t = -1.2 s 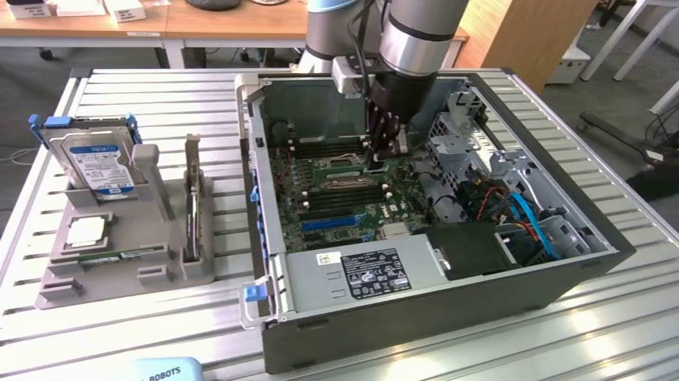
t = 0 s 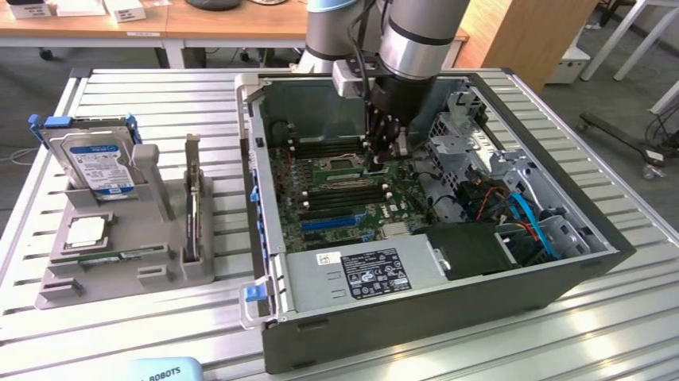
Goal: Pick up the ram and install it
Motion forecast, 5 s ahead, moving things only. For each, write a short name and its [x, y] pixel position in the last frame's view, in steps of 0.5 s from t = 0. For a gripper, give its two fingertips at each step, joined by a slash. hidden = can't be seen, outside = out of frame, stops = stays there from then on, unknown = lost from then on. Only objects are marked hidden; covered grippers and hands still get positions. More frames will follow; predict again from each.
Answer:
green RAM stick: [351, 173] [351, 174] [352, 175] [352, 176] [352, 178] [352, 179] [352, 179] [352, 180] [352, 183] [351, 185] [350, 188]
gripper: [372, 167]/[373, 168] [374, 167]/[374, 168] [374, 168]/[374, 168] [373, 170]/[373, 170] [372, 172]/[373, 173] [372, 174]/[372, 174] [372, 174]/[372, 175] [373, 176]/[373, 176] [372, 177]/[373, 178] stops

